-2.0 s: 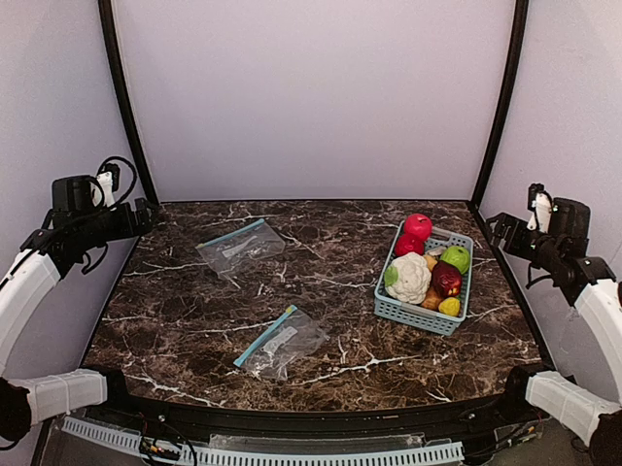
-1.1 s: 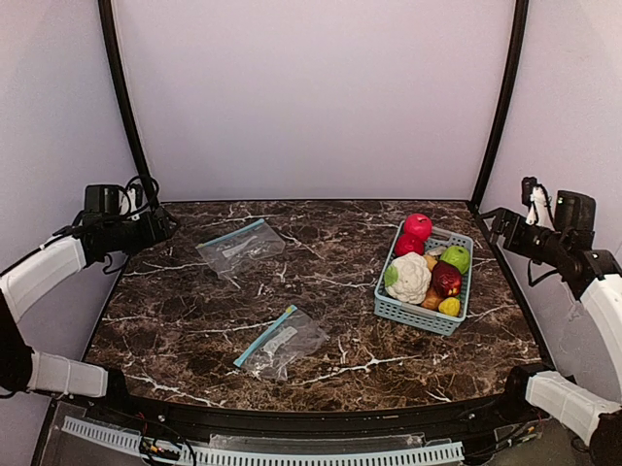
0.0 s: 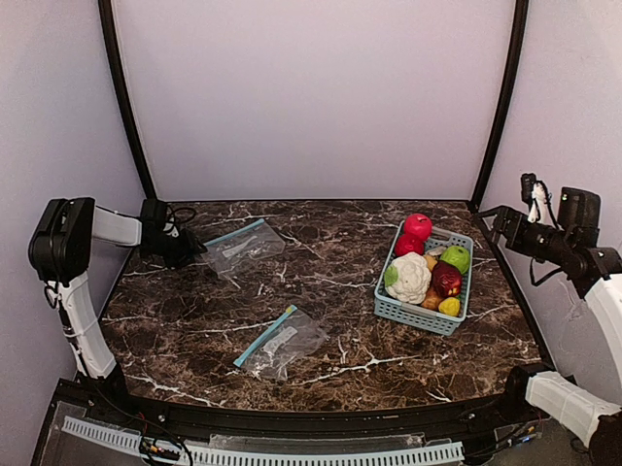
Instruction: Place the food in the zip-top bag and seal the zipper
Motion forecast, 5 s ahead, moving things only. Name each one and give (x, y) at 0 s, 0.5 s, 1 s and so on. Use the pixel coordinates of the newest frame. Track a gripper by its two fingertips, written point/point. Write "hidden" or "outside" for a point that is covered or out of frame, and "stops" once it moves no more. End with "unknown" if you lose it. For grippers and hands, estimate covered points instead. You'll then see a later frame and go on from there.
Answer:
clear zip-top bag with blue zipper: (241, 248) (241, 248) (244, 247) (246, 247) (246, 247) (246, 247) (246, 247) (247, 246) (250, 245) (251, 241) (243, 222)
robot's left gripper: (195, 259)/(206, 250) (199, 254)/(208, 247) (202, 253)/(206, 250) (204, 251)/(205, 251) (204, 193)/(204, 193) (208, 237)/(216, 232) (206, 261)/(219, 250) (209, 259)/(222, 249) (215, 254)/(220, 250) (219, 253)/(219, 253) (219, 199)/(220, 199)
robot's right gripper: (475, 217)/(500, 228) (475, 218)/(500, 228) (475, 220)/(500, 231) (475, 221)/(500, 231) (474, 216)/(498, 224) (472, 220)/(496, 227) (470, 225)/(494, 232) (469, 226)/(492, 233) (468, 227)/(491, 234) (467, 226)/(490, 233) (461, 227)/(482, 231)

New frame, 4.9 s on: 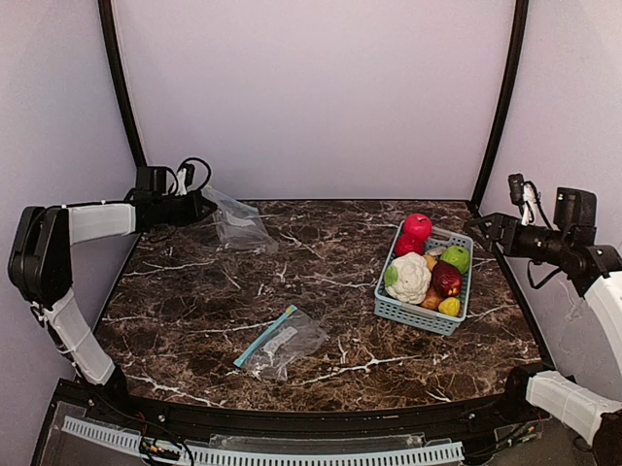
clear zip-top bag with blue zipper: (239, 222) (271, 218) (308, 288) (314, 302) (313, 304) (314, 306) (319, 313) (313, 304) (313, 318) (311, 319) (308, 320)
robot's left gripper: (217, 208)/(217, 208) (255, 198)/(256, 199) (288, 259)/(288, 259) (293, 272)/(293, 273) (296, 276)/(296, 276) (296, 275)/(296, 276) (297, 274)/(296, 275) (303, 263)/(299, 278) (304, 264)/(302, 272) stops
robot's right gripper: (464, 226)/(486, 230) (410, 235)/(423, 229) (350, 236)/(356, 226) (341, 241)/(341, 233) (338, 253)/(338, 246) (335, 257)/(334, 252) (333, 257)/(333, 257) (328, 265)/(328, 265) (322, 275)/(322, 275) stops

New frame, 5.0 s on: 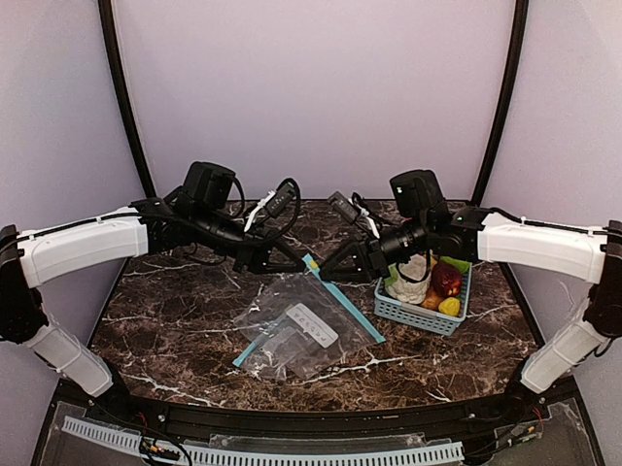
clear zip-top bag with blue zipper: (308, 320) (309, 320) (310, 321) (310, 321) (308, 320) (307, 318) (304, 317) (303, 312) (299, 306) (293, 297) (287, 289)
robot's left gripper: (304, 267)/(304, 268) (304, 269)/(304, 269) (304, 269)/(304, 269) (304, 269)/(304, 269) (304, 267)/(304, 267) (301, 264)/(301, 264) (298, 259)/(298, 259) (292, 251)/(292, 251) (286, 244)/(286, 244) (277, 234)/(277, 235) (267, 226)/(268, 226)
robot's right gripper: (321, 277)/(321, 272) (315, 265)/(315, 258) (311, 270)/(311, 267) stops

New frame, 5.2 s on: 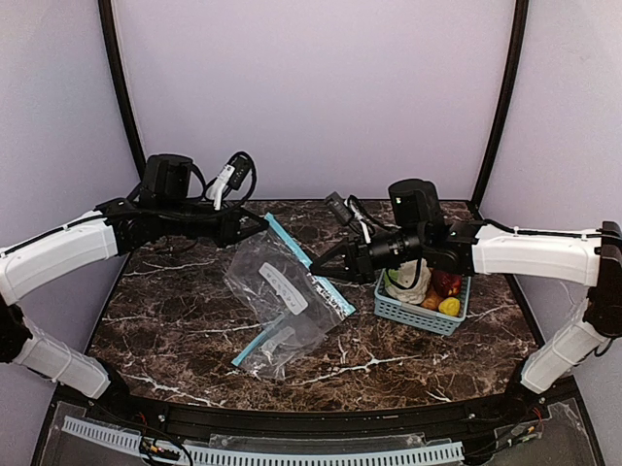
clear zip-top bag with blue zipper: (285, 284) (277, 279) (271, 273) (265, 270) (261, 266) (266, 270) (283, 294) (288, 300) stops
robot's left gripper: (265, 223)/(265, 223) (258, 218)/(259, 218) (251, 213)/(252, 214) (246, 211)/(246, 212) (239, 206)/(240, 207) (242, 208)/(243, 208) (281, 251)/(281, 252) stops
robot's right gripper: (311, 271)/(312, 270) (311, 273)/(311, 272) (312, 276)/(312, 276) (313, 281)/(313, 280) (315, 285)/(315, 285) (317, 289)/(318, 288) (332, 270)/(339, 259) (333, 295)/(343, 284) (334, 296)/(343, 288) (332, 295)/(340, 288) (330, 286)/(336, 280)

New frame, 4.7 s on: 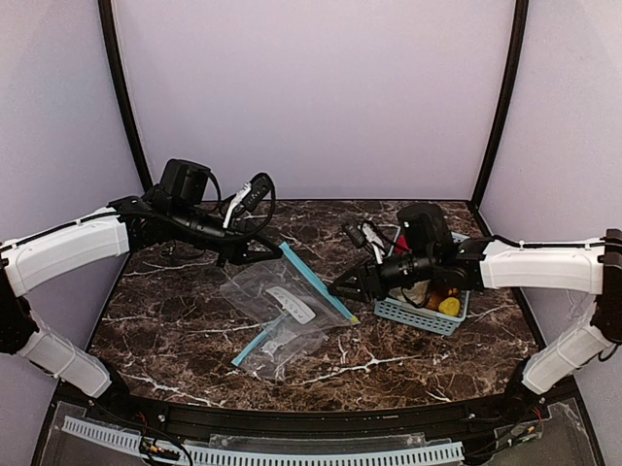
clear zip-top bag with blue zipper: (287, 299) (287, 299) (287, 300) (288, 299) (289, 297) (300, 287) (359, 237) (334, 252) (313, 262) (310, 267) (308, 267)
robot's left gripper: (281, 254)/(281, 254) (281, 254)/(281, 254) (281, 254)/(281, 255) (281, 254)/(281, 255) (280, 255)/(280, 255) (275, 242)/(281, 256) (252, 212)/(271, 225) (278, 241)/(293, 244) (288, 253)/(301, 252) (287, 259)/(299, 257) (280, 261)/(291, 258)
robot's right gripper: (330, 290)/(338, 283) (328, 287)/(334, 281) (326, 291)/(331, 286) (319, 296)/(323, 291) (318, 294)/(318, 294) (325, 283)/(325, 283) (365, 230)/(365, 230) (325, 259)/(325, 259) (305, 261)/(306, 261) (301, 264)/(302, 264) (299, 265)/(299, 265)

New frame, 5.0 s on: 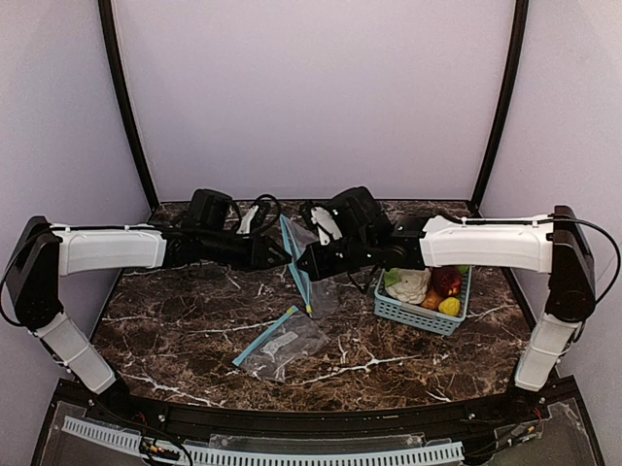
clear zip-top bag with blue zipper: (308, 267) (307, 268) (302, 265) (293, 258) (289, 255) (288, 256) (286, 259) (292, 259) (291, 257) (292, 259) (256, 221)
robot's left gripper: (280, 261)/(290, 259) (283, 264)/(286, 263) (269, 261)/(271, 261) (273, 245)/(274, 245) (280, 246)/(280, 246) (280, 246)/(280, 246) (285, 247)/(286, 247) (266, 242)/(267, 243) (265, 242)/(266, 242) (266, 250)/(267, 251) (236, 215)/(236, 215)
robot's right gripper: (298, 265)/(298, 265) (295, 268)/(296, 268) (326, 247)/(326, 246) (310, 252)/(321, 250) (290, 258)/(316, 252) (293, 253)/(329, 248) (293, 257)/(329, 252) (324, 265)/(358, 262) (305, 265)/(339, 259) (286, 254)/(313, 245) (356, 230)/(392, 226)

